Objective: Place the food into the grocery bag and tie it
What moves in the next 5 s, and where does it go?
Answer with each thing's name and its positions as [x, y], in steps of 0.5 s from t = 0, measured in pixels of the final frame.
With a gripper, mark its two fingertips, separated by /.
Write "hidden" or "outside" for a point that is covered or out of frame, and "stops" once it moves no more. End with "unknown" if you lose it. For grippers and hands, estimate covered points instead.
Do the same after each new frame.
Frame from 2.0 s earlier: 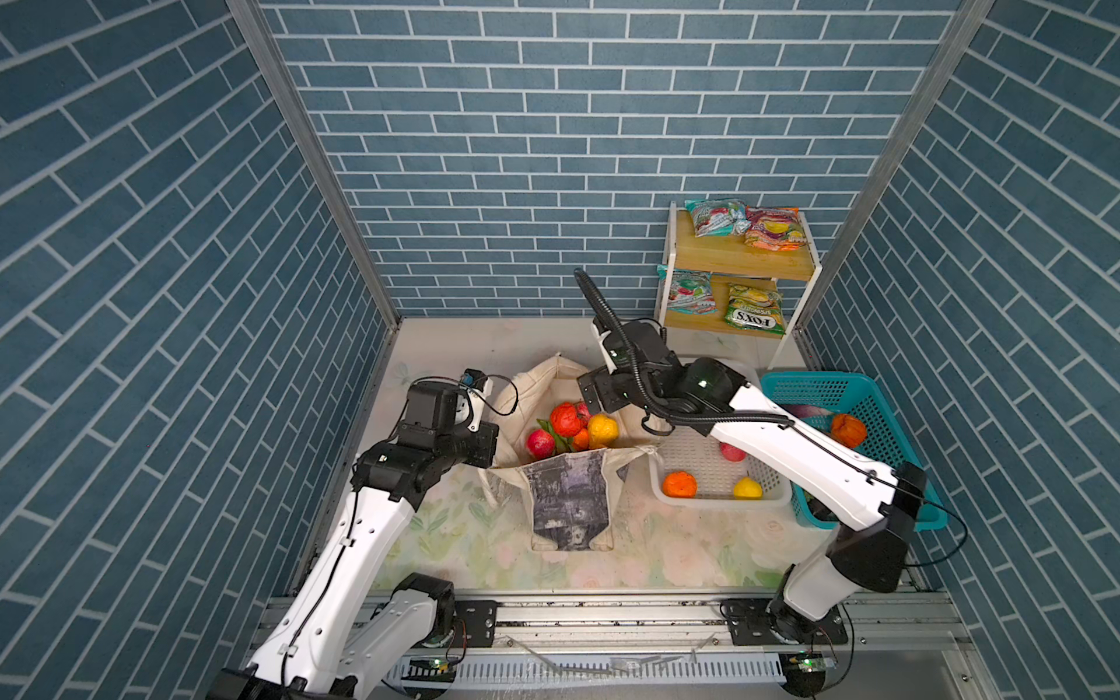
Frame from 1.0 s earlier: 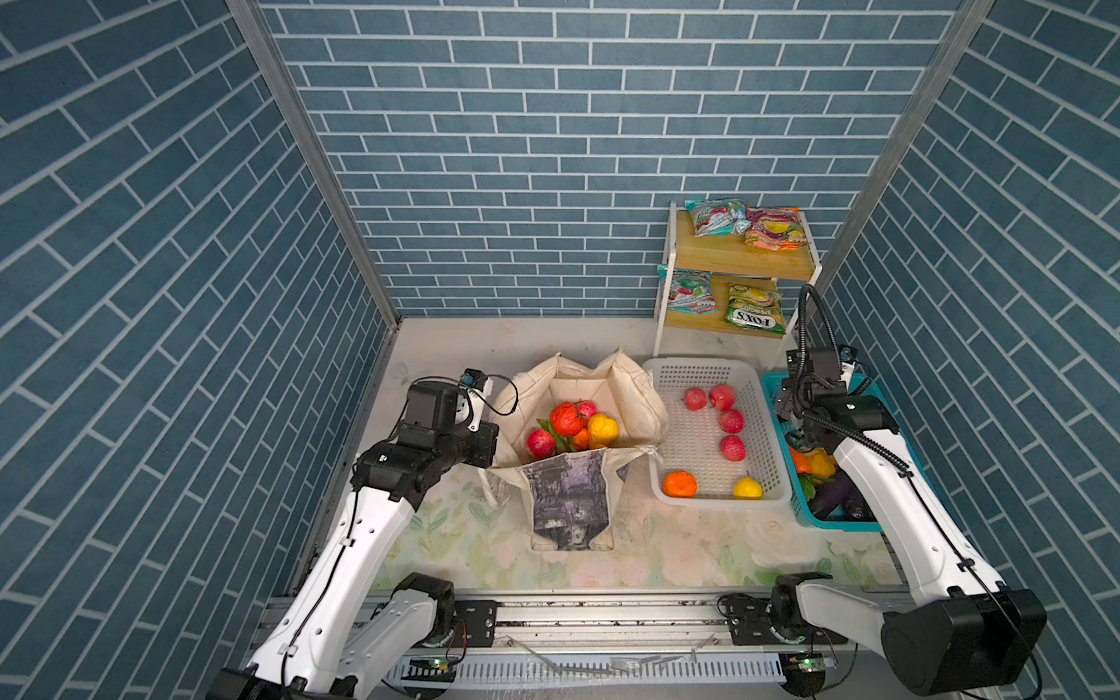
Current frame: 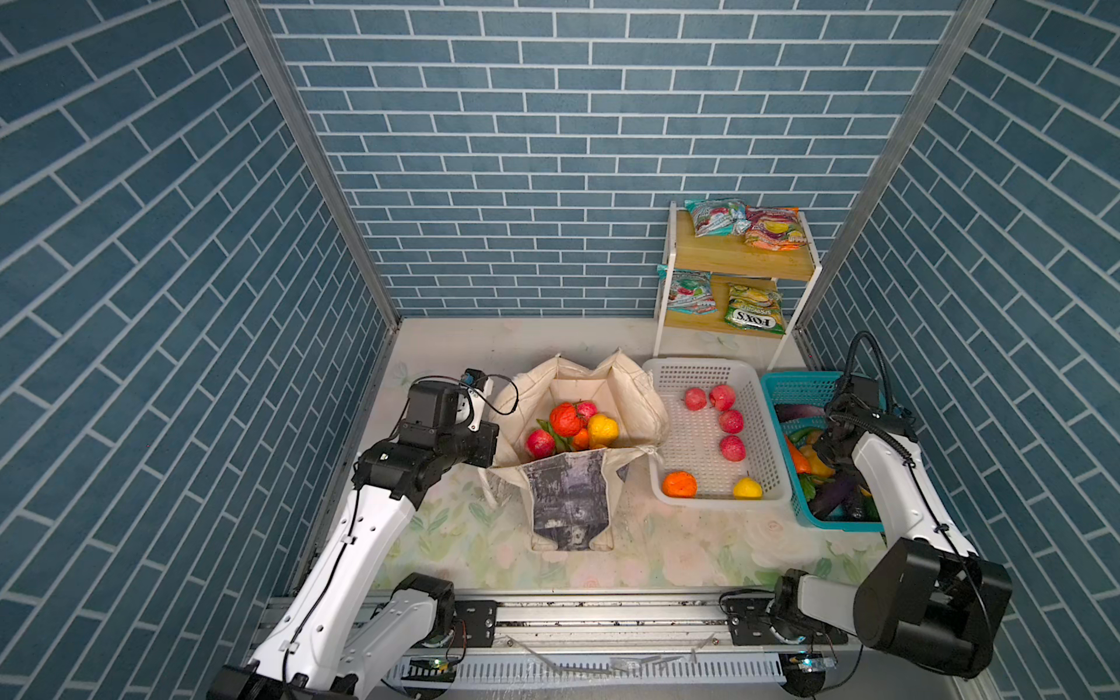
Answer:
purple eggplant: [835, 492] [835, 492] [834, 492] [833, 491] [834, 486] [819, 462] [732, 421] [645, 379] [596, 381] [572, 411] [574, 423]
right gripper: [817, 450]/[835, 462] [826, 456]/[844, 469] [833, 462]/[851, 475] [835, 468]/[852, 480] [840, 467]/[854, 477] [828, 440]/[840, 453] [735, 392]/[745, 405] [643, 345]/[649, 358] [586, 347]/[593, 360] [555, 383]/[563, 395] [560, 409]/[574, 418]

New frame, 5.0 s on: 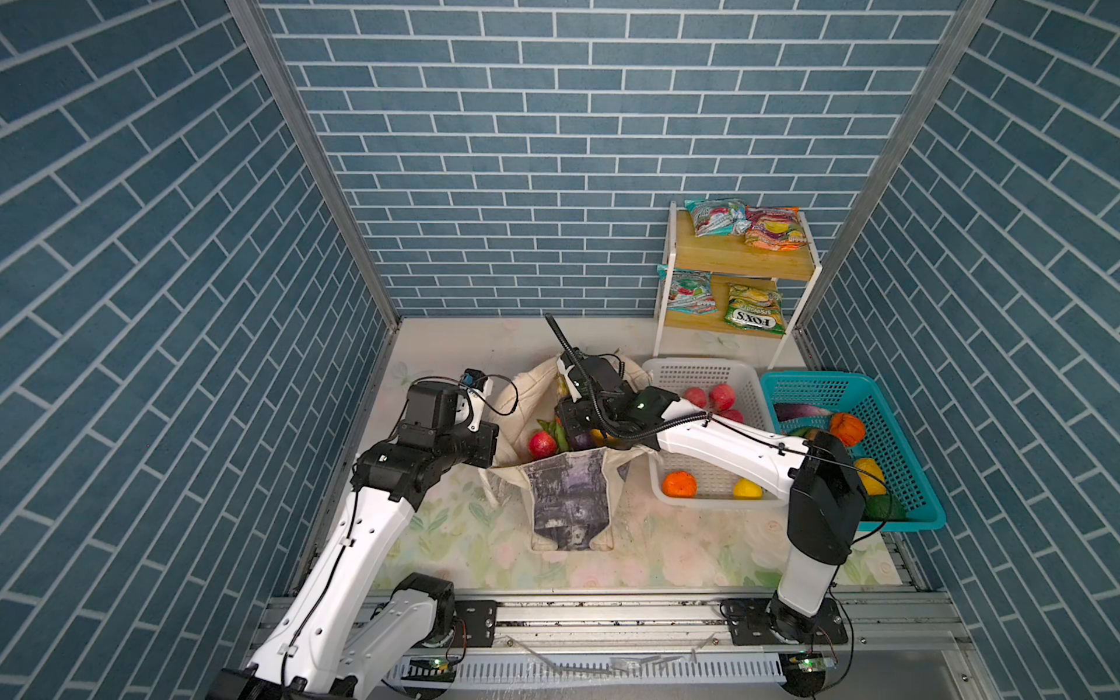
right gripper: [560, 409]/[574, 418] [544, 418]/[563, 437] [576, 380]/[585, 402] [723, 312]/[719, 341] [777, 264]/[770, 286] [749, 234]/[748, 253] [730, 221]/[734, 240] [721, 219]/[726, 234] [720, 220]/[723, 230] [712, 222]/[716, 229] [700, 213]/[700, 222]

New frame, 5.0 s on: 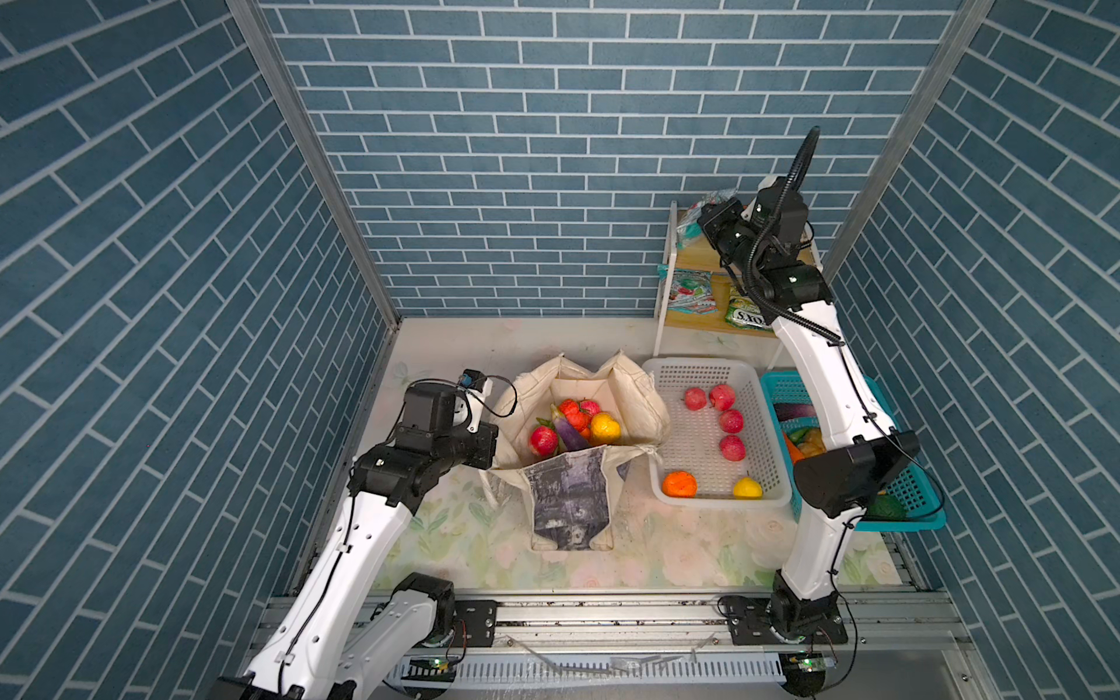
teal candy packet: [709, 217] [707, 242] [661, 323] [619, 352] [563, 390] [563, 402] [562, 412] [562, 423] [565, 425] stops
right gripper: [700, 212]/[700, 220] [703, 230]/[703, 237] [659, 316]/[659, 323] [619, 350]/[619, 355] [565, 387]/[565, 392] [562, 393]/[564, 400] [560, 399]/[565, 409] [558, 406]/[565, 418] [589, 408]/[595, 423] [623, 411]/[627, 427] [656, 413]/[659, 432]

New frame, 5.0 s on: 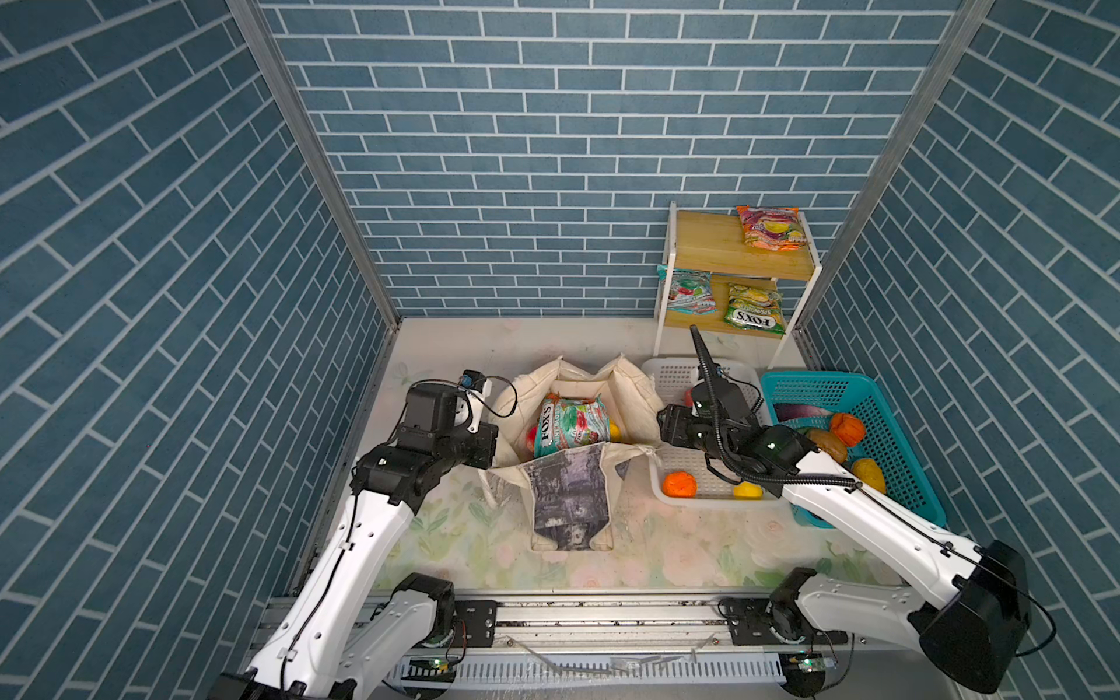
teal candy packet: [572, 427] [572, 427] [565, 422] [557, 416] [548, 410] [546, 410] [545, 413] [539, 419] stops
cream canvas tote bag with dark print: [572, 448] [572, 448] [569, 442] [566, 433] [562, 425] [565, 428] [565, 429] [556, 431] stops
left gripper: [501, 448]/[501, 453] [501, 448]/[501, 453] [506, 436]/[506, 441] [512, 420]/[512, 425] [518, 404]/[518, 410] [524, 398]/[523, 404] [528, 388]/[525, 399] [511, 395]/[509, 417] [488, 424]/[491, 444] [470, 449]/[477, 466] [475, 452]/[483, 468]
right gripper: [658, 413]/[661, 432] [654, 423]/[656, 435] [632, 413]/[634, 422] [607, 397]/[608, 405] [581, 382]/[583, 389] [585, 385]/[587, 392] [598, 392]/[600, 402] [610, 393]/[612, 409] [622, 396]/[624, 412] [632, 399]/[634, 415] [634, 399]/[636, 415]

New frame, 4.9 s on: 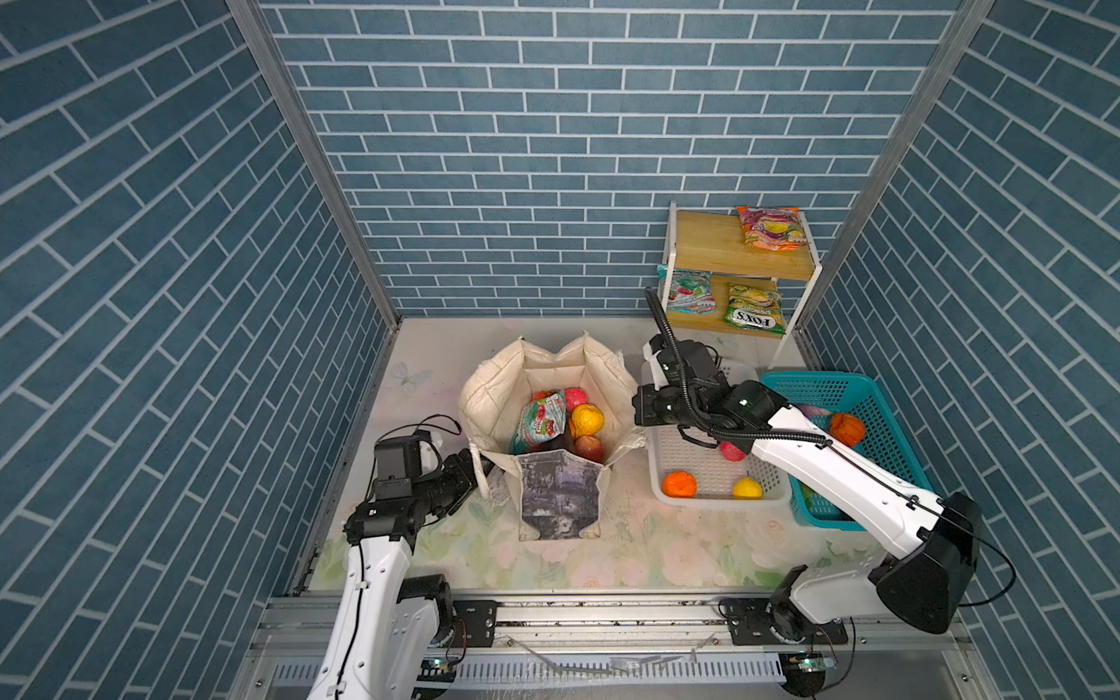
left gripper: [474, 452]/[483, 469] [478, 455]/[481, 464] [474, 452]/[476, 457] [460, 419]/[462, 423] [443, 374]/[445, 380] [442, 371]/[444, 376] [438, 370]/[440, 375] stops
right gripper: [633, 399]/[635, 415] [635, 399]/[637, 415] [635, 399]/[637, 415] [629, 392]/[632, 409] [619, 383]/[625, 401] [658, 365]/[665, 387] [668, 402]/[680, 417] [662, 409]/[671, 430] [653, 417]/[658, 440] stops

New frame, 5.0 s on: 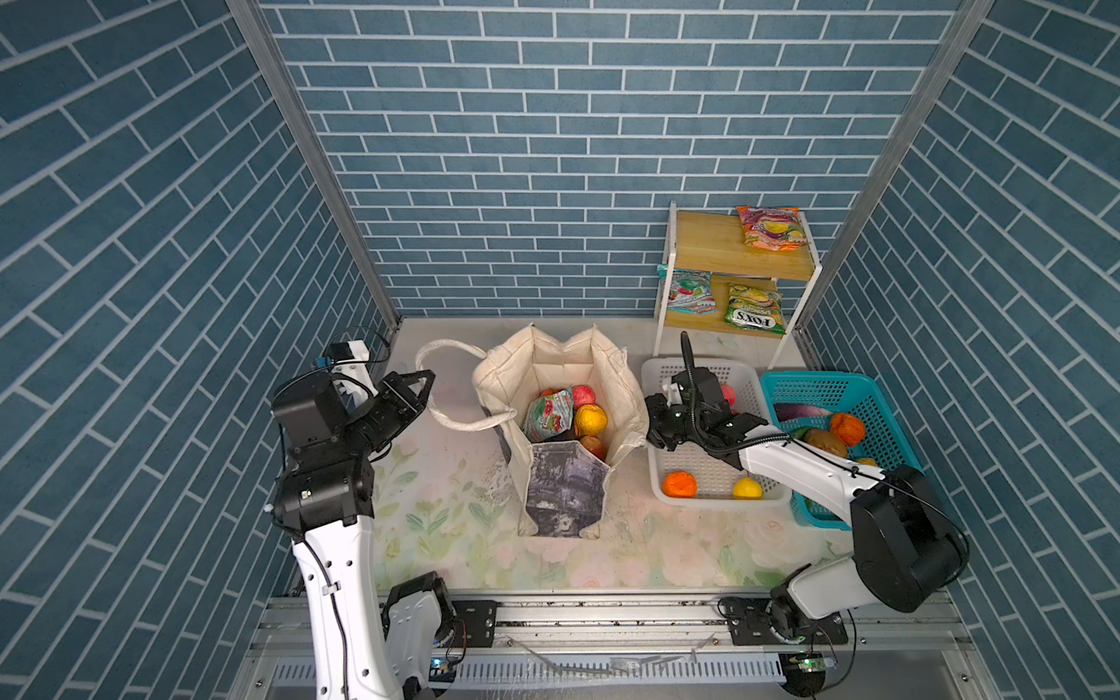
left gripper: [432, 369]/[434, 374] [432, 369]/[434, 374] [431, 366]/[433, 371] [447, 352]/[448, 358] [481, 331]/[483, 337] [513, 324]/[515, 329] [517, 326]/[519, 331] [521, 335]/[523, 341] [526, 347]/[528, 354] [496, 340]/[499, 348] [488, 325]/[490, 336]
right gripper: [646, 413]/[649, 439] [648, 428]/[650, 437] [661, 389]/[662, 395] [649, 352]/[649, 357] [597, 349]/[597, 354] [549, 364]/[549, 369] [532, 360]/[532, 365] [519, 341]/[519, 347] stops

